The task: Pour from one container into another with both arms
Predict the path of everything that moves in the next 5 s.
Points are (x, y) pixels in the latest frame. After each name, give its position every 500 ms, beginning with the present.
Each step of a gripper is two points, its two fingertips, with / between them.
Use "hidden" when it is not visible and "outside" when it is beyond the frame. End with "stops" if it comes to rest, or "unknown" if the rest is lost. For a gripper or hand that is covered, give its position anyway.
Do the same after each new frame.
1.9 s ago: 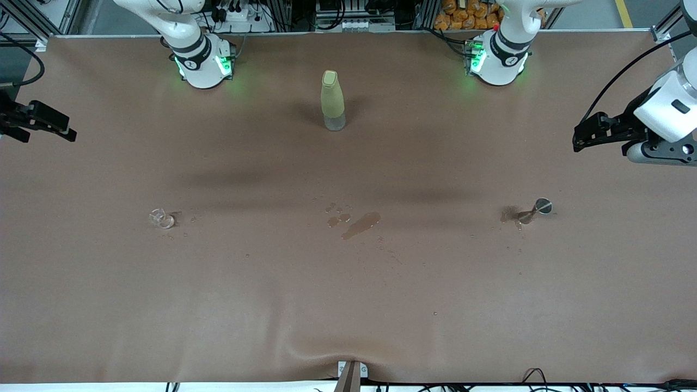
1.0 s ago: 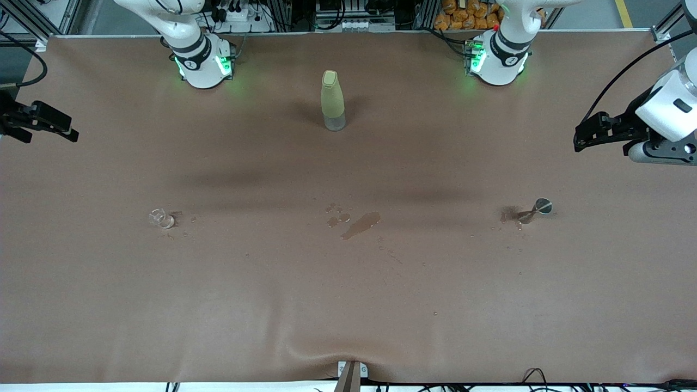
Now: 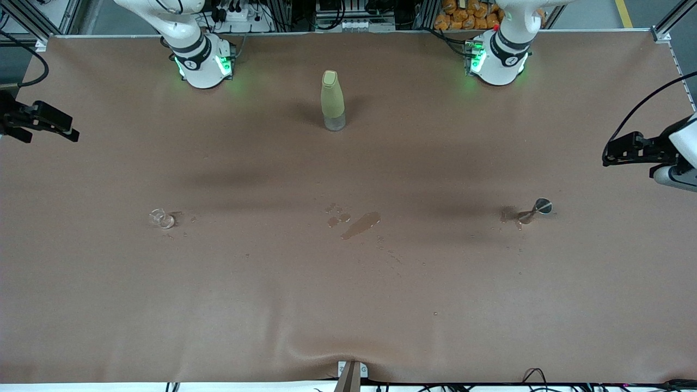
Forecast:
robot's left gripper: (606, 163)/(648, 173) (601, 174)/(639, 186) (633, 171)/(660, 194) (629, 184)/(648, 213) (623, 197)/(638, 228) (601, 204)/(611, 235) (573, 204)/(579, 234) (554, 202)/(559, 232) (541, 203)/(544, 232) (532, 204)/(534, 231) (529, 209)/(531, 226)
robot's right gripper: (32, 139)/(76, 138) (30, 137)/(73, 136) (11, 138)/(56, 132) outside/(19, 117) outside outside (19, 183)/(35, 149) (63, 205)/(75, 174) (103, 215)/(112, 186) (124, 220)/(133, 192) (133, 221)/(143, 194)

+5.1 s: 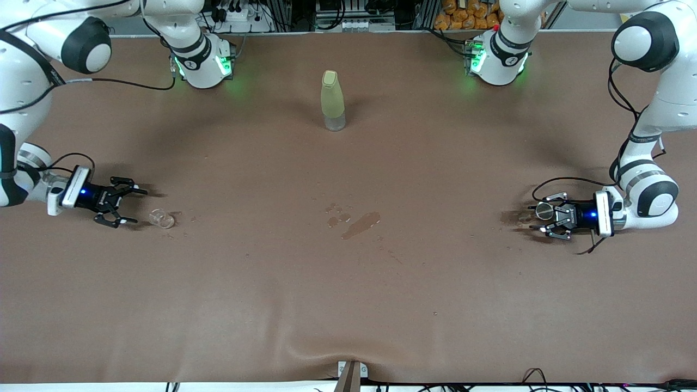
small clear glass: (161, 219) (161, 219) (161, 219) (161, 219) (161, 219) (162, 220) (164, 221) (171, 222) (181, 220) (187, 212) (186, 194)
metal jigger: (536, 215) (536, 214) (538, 217) (541, 223) (515, 239) (470, 249) (437, 252) (395, 248) (362, 243) (337, 230) (324, 218)
robot's left gripper: (529, 209)/(531, 227) (528, 208)/(530, 225) (528, 212)/(529, 220) (531, 219)/(532, 225) (505, 244)/(506, 251) (466, 248)/(467, 256) (426, 248)/(427, 256) (384, 249)/(385, 256) (352, 243)/(354, 250) (328, 231)/(329, 238) (316, 220)/(317, 226)
robot's right gripper: (135, 221)/(145, 194) (145, 224)/(155, 198) (143, 229)/(155, 203) (154, 233)/(165, 207) (161, 238)/(173, 212) (168, 237)/(177, 216) (178, 230)/(180, 226) (189, 230)/(190, 226) (199, 226)/(200, 222) (213, 216)/(213, 211) (209, 195)/(209, 189)

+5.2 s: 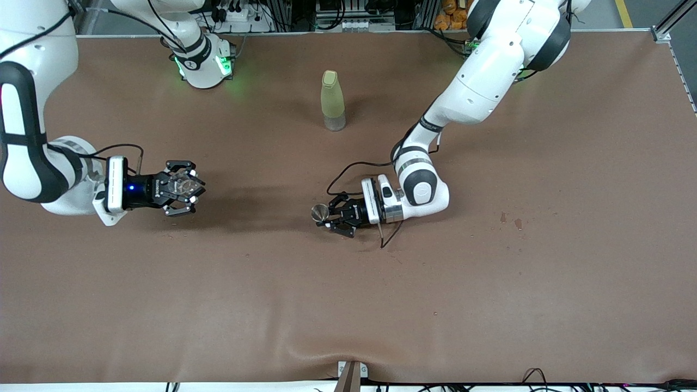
small clear glass: (185, 186) (217, 180) (257, 177) (288, 174) (299, 177) (303, 181) (308, 179) (309, 176) stops
metal jigger: (321, 216) (315, 208) (312, 206) stops
robot's left gripper: (315, 218)/(316, 224) (308, 210)/(309, 217) (307, 209)/(307, 215) stops
robot's right gripper: (210, 189)/(210, 183) (240, 183)/(240, 177) (281, 182)/(282, 176) (320, 178)/(320, 172) (323, 182)/(324, 176) (326, 187)/(327, 182) (332, 181)/(332, 176) (332, 176)/(333, 171) (332, 174)/(332, 169) (333, 172)/(333, 167) (335, 169)/(335, 165)

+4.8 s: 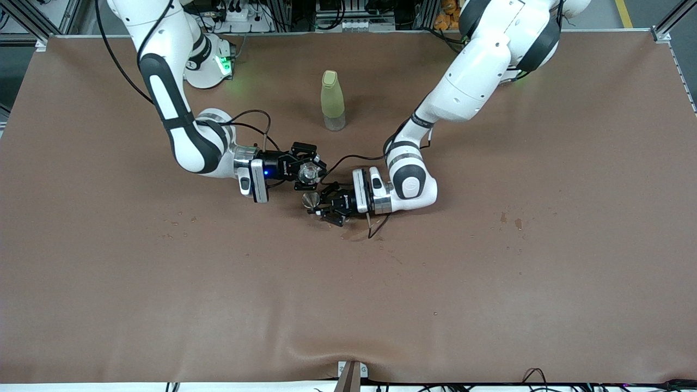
small clear glass: (310, 172) (311, 172) (310, 173) (309, 174) (310, 174) (312, 173) (312, 174) (309, 175) (306, 176) (287, 176) (242, 180)
metal jigger: (313, 203) (314, 201) (317, 200) (317, 200) (317, 200) (317, 200) (318, 200) (321, 200) (323, 200) (338, 207) (376, 217)
robot's left gripper: (306, 205)/(306, 212) (307, 204)/(308, 211) (311, 201)/(311, 208) (311, 201)/(311, 208) (311, 202)/(311, 208) (311, 202)/(311, 208) (311, 202)/(312, 208) (312, 202)/(313, 208) (314, 197)/(315, 204) (323, 211)/(324, 218) (351, 224)/(352, 231)
robot's right gripper: (333, 171)/(333, 167) (335, 169)/(335, 165) (335, 169)/(335, 165) (335, 169)/(335, 166) (335, 168)/(335, 165) (338, 165)/(337, 163) (339, 165)/(339, 164) (339, 167)/(339, 166) (339, 168)/(338, 168) (314, 170)/(314, 166) (267, 179)/(267, 173)

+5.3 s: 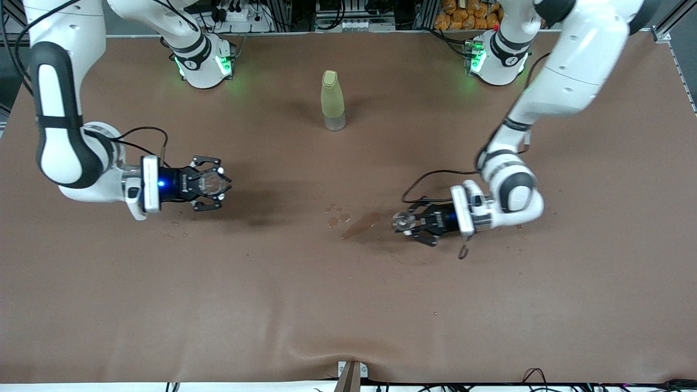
small clear glass: (212, 182) (191, 184) (171, 187) (177, 192) (179, 197) (175, 202) (178, 203) stops
metal jigger: (402, 223) (468, 215) (530, 208) stops
robot's left gripper: (392, 224)/(393, 231) (480, 217)/(482, 224) (519, 207)/(520, 214) (523, 209)/(524, 215) (525, 209)/(526, 215) (524, 208)/(525, 214) (522, 206)/(524, 215) (527, 203)/(530, 219) (536, 197)/(542, 225) (558, 198)/(563, 228) (590, 200)/(595, 231)
robot's right gripper: (239, 186)/(239, 180) (203, 190)/(204, 184) (195, 193)/(196, 189) (198, 200)/(199, 195) (200, 204)/(200, 200) (192, 209)/(193, 204) (197, 209)/(198, 205) (197, 214)/(199, 201) (187, 219)/(190, 196) (158, 214)/(161, 189) (119, 206)/(123, 179)

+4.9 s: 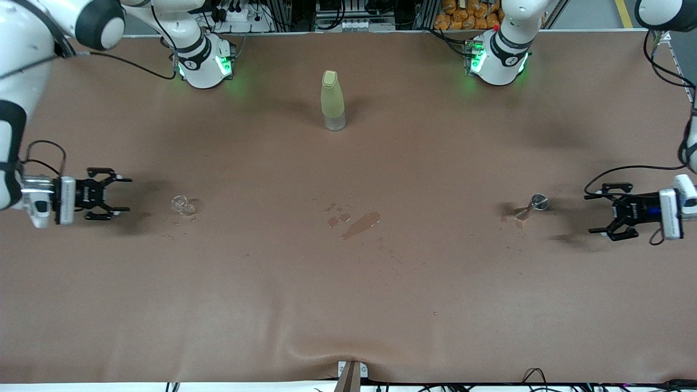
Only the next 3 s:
robot's left gripper: (586, 200)/(590, 230) (594, 203)/(605, 233) (636, 210)/(665, 237) (626, 217)/(668, 238) (594, 207)/(638, 216) (580, 153)/(624, 159) (567, 137)/(610, 142)
robot's right gripper: (127, 208)/(130, 181) (71, 181)/(85, 156) (41, 152)/(73, 136) (43, 136)/(83, 132) (43, 132)/(85, 133) (34, 132)/(76, 133) (28, 132)/(72, 132)

